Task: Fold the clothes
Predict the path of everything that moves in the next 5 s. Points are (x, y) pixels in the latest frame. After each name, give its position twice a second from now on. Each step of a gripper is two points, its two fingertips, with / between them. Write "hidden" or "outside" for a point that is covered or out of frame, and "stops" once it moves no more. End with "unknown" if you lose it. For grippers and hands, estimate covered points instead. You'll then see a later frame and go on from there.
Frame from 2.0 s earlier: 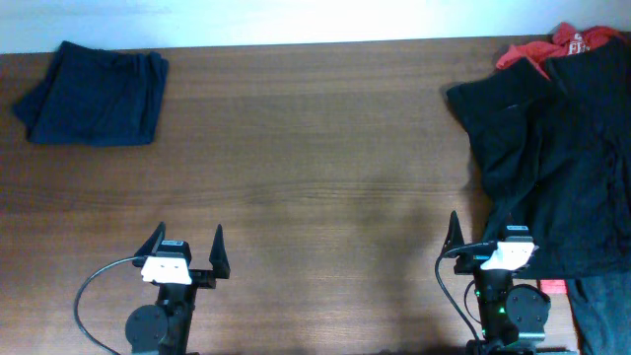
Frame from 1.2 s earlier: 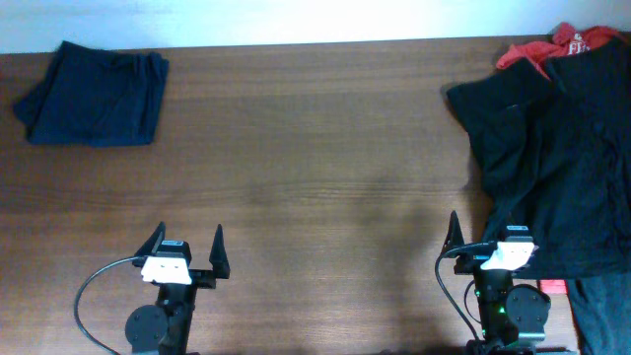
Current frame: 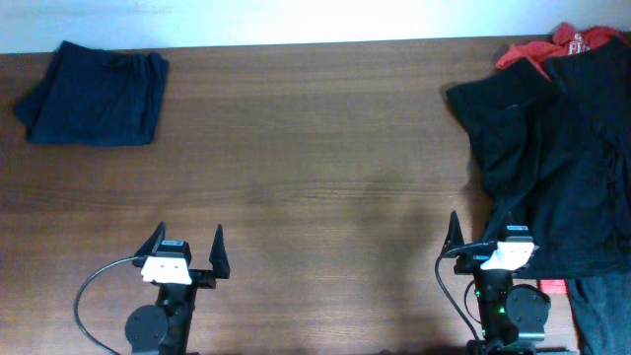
black shorts: (548, 179) (548, 179) (548, 179) (548, 179) (548, 179) (549, 179) (490, 182) (340, 187) (331, 189) (331, 189) (321, 183)
robot's right gripper: (455, 213)/(508, 213) (426, 223)/(472, 209) (411, 249)/(431, 219) (449, 133)/(500, 128) (456, 107)/(502, 98) (460, 113)/(485, 106) (464, 77)/(465, 77) (222, 154)/(231, 146) (428, 108)/(483, 114) (419, 183)/(459, 199) (420, 173)/(425, 175)

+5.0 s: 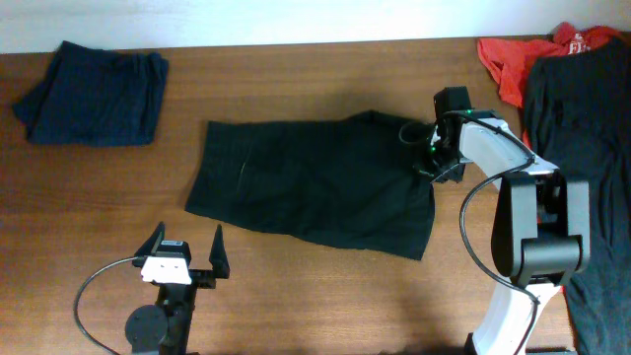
black shorts: (321, 183) (338, 172) (345, 168) (345, 168) (345, 168) (345, 168) (347, 168) (300, 171) (302, 174) (315, 176) (316, 177)
robot's left gripper: (160, 224)/(214, 225) (159, 224)/(214, 225) (160, 224)/(214, 225) (197, 217)/(247, 238) (179, 169)/(230, 175) (198, 168)/(239, 163) (228, 186)/(245, 183) (175, 173)/(175, 173) (237, 149)/(237, 149) (319, 170)/(321, 171) (310, 155)/(349, 169)
robot's right gripper: (420, 173)/(425, 175) (432, 120)/(477, 128) (419, 131)/(466, 134) (463, 133)/(510, 145) stops

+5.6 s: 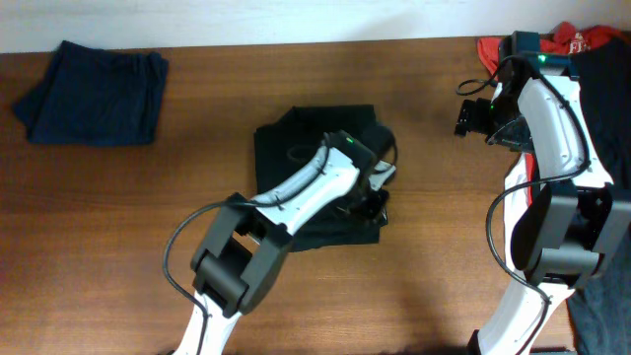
black shorts: (318, 178) (318, 178) (318, 178) (317, 181) (312, 191) (308, 199) stops
robot's left gripper: (369, 215)/(375, 218) (373, 193)/(373, 193) (360, 237)/(360, 237) (300, 195)/(300, 195) (272, 253)/(272, 253) (264, 164)/(265, 164) (254, 146)/(254, 146) (332, 157)/(332, 157) (212, 132)/(268, 129) (215, 205)/(262, 200) (241, 223)/(265, 218)

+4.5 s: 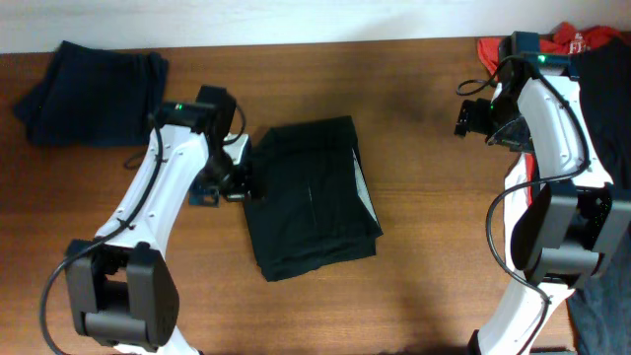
black shorts: (310, 197) (310, 197) (280, 181) (218, 144) (150, 100) (126, 88) (117, 86) (109, 90) (104, 96) stops
robot's left gripper: (218, 200)/(265, 197) (240, 223)/(264, 218) (247, 211)/(247, 211) (133, 92)/(133, 92) (86, 74)/(86, 74) (73, 55)/(73, 55) (59, 59)/(59, 59) (43, 89)/(74, 77) (103, 132)/(107, 130) (68, 128)/(121, 100) (139, 330)/(194, 301)

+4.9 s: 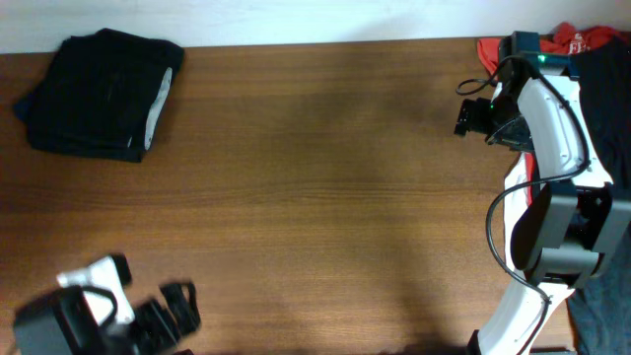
robot's left gripper: (131, 305)/(186, 276) (138, 267)/(195, 254) (171, 228)/(219, 228) (146, 232)/(194, 219) stops
robot's right gripper: (463, 132)/(509, 145) (463, 132)/(509, 145) (463, 132)/(509, 145) (463, 132)/(509, 145) (463, 132)/(509, 145) (515, 91)/(576, 111) (522, 190)/(587, 207) (436, 216)/(484, 204) (434, 214)/(482, 201) (427, 221)/(475, 210) (428, 221)/(476, 210)

